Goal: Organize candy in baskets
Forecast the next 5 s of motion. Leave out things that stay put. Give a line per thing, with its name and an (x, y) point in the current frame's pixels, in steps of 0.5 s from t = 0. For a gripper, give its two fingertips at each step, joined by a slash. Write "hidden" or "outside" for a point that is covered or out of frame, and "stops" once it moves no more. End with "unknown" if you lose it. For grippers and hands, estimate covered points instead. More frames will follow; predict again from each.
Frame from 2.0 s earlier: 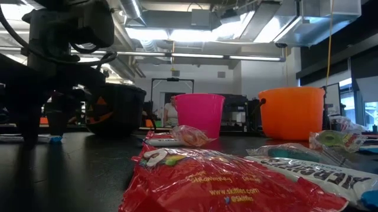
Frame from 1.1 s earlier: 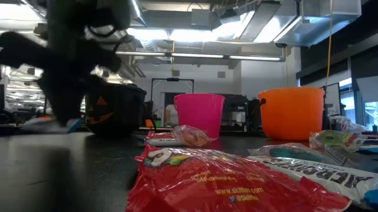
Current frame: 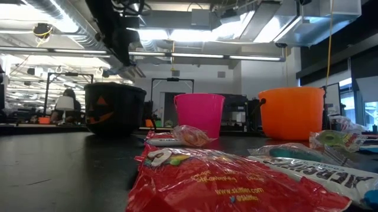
orange gummy in clear wrapper: (192, 136) (192, 136) (192, 136) (192, 136) (192, 136) (192, 135) (191, 126) (200, 76) hidden hidden hidden
left gripper: (126, 67)/(131, 65) (125, 65)/(131, 66) (146, 44)/(153, 45) (161, 32)/(160, 22) (170, 20)/(166, 12) (175, 11)/(171, 8) (175, 12)/(171, 8) (175, 15)/(175, 6) (175, 21)/(177, 10) (175, 28)/(178, 19) (176, 34)/(178, 26)
right gripper: outside outside (220, 16)/(225, 19) (210, 61)/(216, 69) (202, 106)/(207, 112) (200, 134)/(205, 138) (202, 126)/(205, 130) (208, 78)/(211, 80) (215, 61)/(218, 64) (219, 70)/(223, 74) (232, 81)/(237, 86)

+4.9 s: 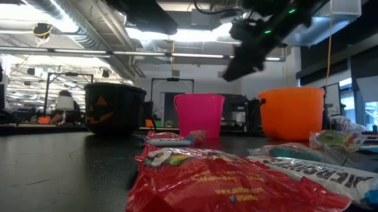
yellow-green gummy in clear wrapper: (336, 140) (336, 140) (336, 140) (322, 132) (304, 122) (277, 107) (228, 75) (208, 65) (205, 73) (205, 79) hidden
left gripper: (175, 34)/(178, 26) (176, 34)/(178, 25) (176, 34)/(178, 24) (177, 33)/(179, 23) (177, 32)/(179, 23) (178, 32)/(180, 22) (174, 25)/(176, 14) (167, 21)/(168, 10) (159, 30)/(160, 20) (156, 36)/(158, 26) (158, 27)/(161, 16)
right gripper: (223, 77)/(228, 82) (270, 96)/(275, 100) (317, 116)/(323, 119) (314, 119)/(320, 122) (299, 119)/(304, 121) (272, 109)/(276, 112) (222, 75)/(226, 78) (205, 66)/(208, 67) (201, 73)/(204, 75) (200, 79)/(203, 81) (199, 76)/(204, 81)

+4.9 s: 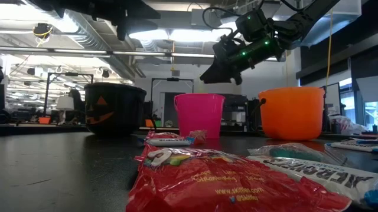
red gummy in clear wrapper: (197, 137) (197, 137) (197, 137) (197, 137) (194, 120) (191, 102) (188, 85) (185, 61) (182, 43) (185, 44) (190, 56)
white Hershey's bar: (168, 142) (168, 142) (168, 142) (168, 142) (162, 142) (156, 142) (149, 143) stops
right gripper: (200, 78)/(204, 82) (198, 69)/(202, 75) (194, 75)/(196, 81) (205, 138)/(210, 144) (201, 121)/(205, 126) (196, 103)/(200, 107) (192, 86)/(194, 89) (188, 63)/(190, 66) (185, 45)/(187, 47) (187, 45)/(190, 47) (194, 59)/(197, 62)

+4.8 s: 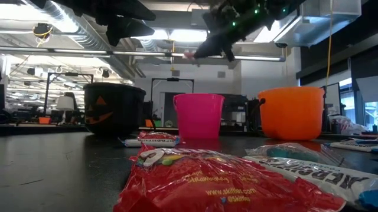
red Skittles packet: (159, 137) (159, 137) (159, 137) (159, 137) (158, 137) (158, 134) (167, 123) (197, 90) (228, 57) (268, 59) (289, 82)
left gripper: (154, 32)/(156, 18) (155, 32)/(156, 17) (155, 32)/(156, 17) (155, 32)/(155, 16) (155, 31)/(156, 16) (154, 32)/(155, 17) (153, 33)/(154, 18) (151, 32)/(151, 16) stops
right gripper: (193, 56)/(196, 58) (195, 64)/(198, 68) (188, 63)/(193, 70) (175, 70)/(178, 76) (167, 125)/(174, 129) (170, 137)/(176, 143) (179, 129)/(183, 133) (207, 93)/(211, 96) (236, 57)/(239, 59) (275, 57)/(278, 59) (296, 80)/(301, 84)

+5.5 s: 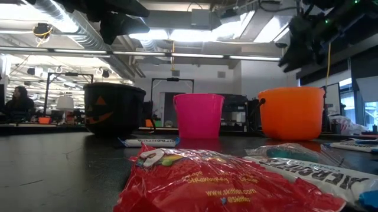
red Skittles packet: hidden hidden hidden hidden hidden hidden (331, 79) (308, 83) (296, 87) (289, 86) (284, 83)
right gripper: (278, 65)/(285, 72) (293, 74)/(298, 82) (335, 96)/(340, 100) outside outside outside (335, 78)/(341, 79) (312, 84)/(316, 85) (298, 89)/(302, 89) (292, 87)/(295, 87) (287, 84)/(290, 85)

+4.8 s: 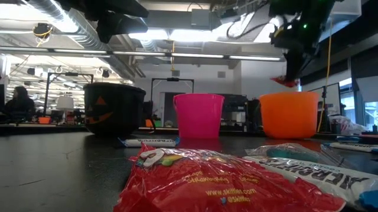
red Skittles packet: (285, 81) (283, 86) (281, 91) (282, 90) (284, 84) (287, 83) (290, 84) (284, 84) hidden hidden hidden
right gripper: (288, 82)/(291, 82) (286, 87)/(289, 88) (284, 93)/(288, 93) (284, 90)/(287, 91) (285, 83)/(288, 84) (288, 83)/(292, 83) (293, 84)/(297, 84) (285, 84)/(289, 85) (302, 95)/(307, 95) (305, 95)/(311, 95) (298, 92)/(306, 92)

